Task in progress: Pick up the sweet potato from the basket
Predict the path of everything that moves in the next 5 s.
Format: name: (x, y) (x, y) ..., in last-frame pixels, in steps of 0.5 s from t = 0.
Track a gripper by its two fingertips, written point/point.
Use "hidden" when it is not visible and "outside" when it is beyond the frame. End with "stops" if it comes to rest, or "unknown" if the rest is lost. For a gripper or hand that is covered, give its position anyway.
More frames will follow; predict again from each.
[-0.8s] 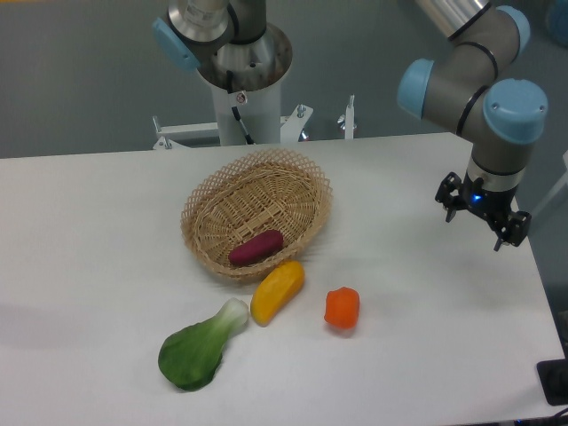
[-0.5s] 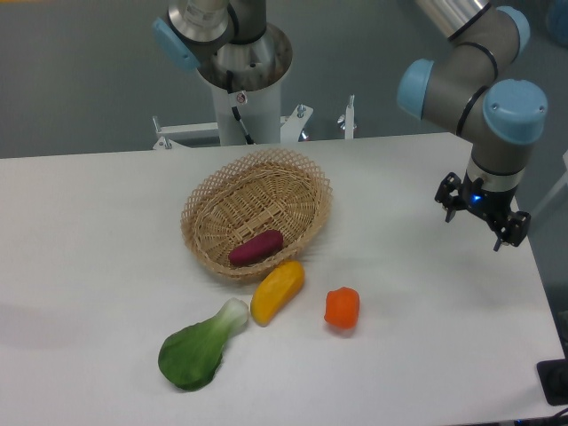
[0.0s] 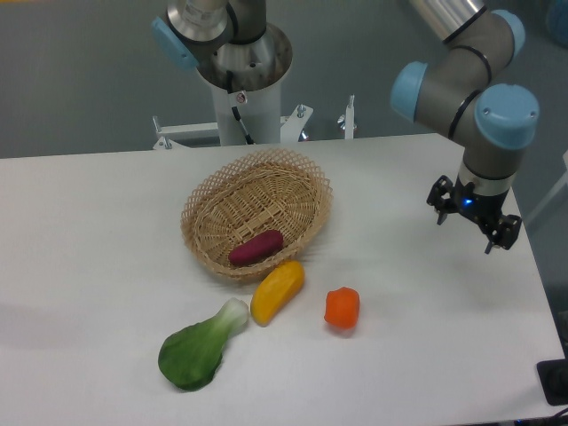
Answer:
gripper: (491, 248)/(446, 221) (452, 246)/(410, 219) (381, 255)/(344, 225) (307, 249)/(278, 216) (267, 248)/(243, 215) (264, 252)/(241, 219) (263, 258)/(243, 230) (260, 254)/(247, 235) (263, 257)/(245, 232) (259, 253)/(249, 240) (261, 250)/(253, 239)

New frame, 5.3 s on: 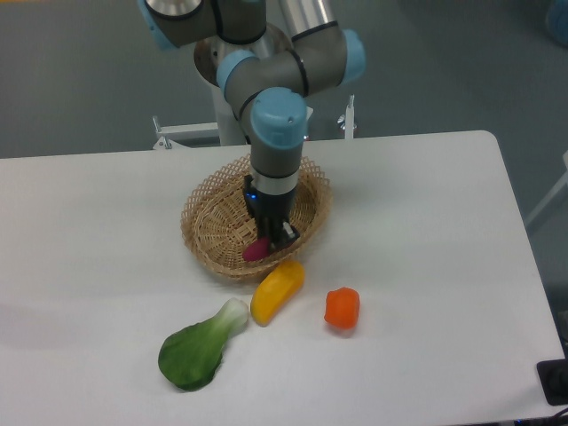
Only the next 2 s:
purple sweet potato: (269, 243) (308, 235) (372, 233) (445, 239) (469, 241)
gripper: (270, 250)/(260, 238) (313, 237)/(300, 225) (383, 234)/(367, 225) (456, 244)/(438, 236) (481, 243)/(464, 235)

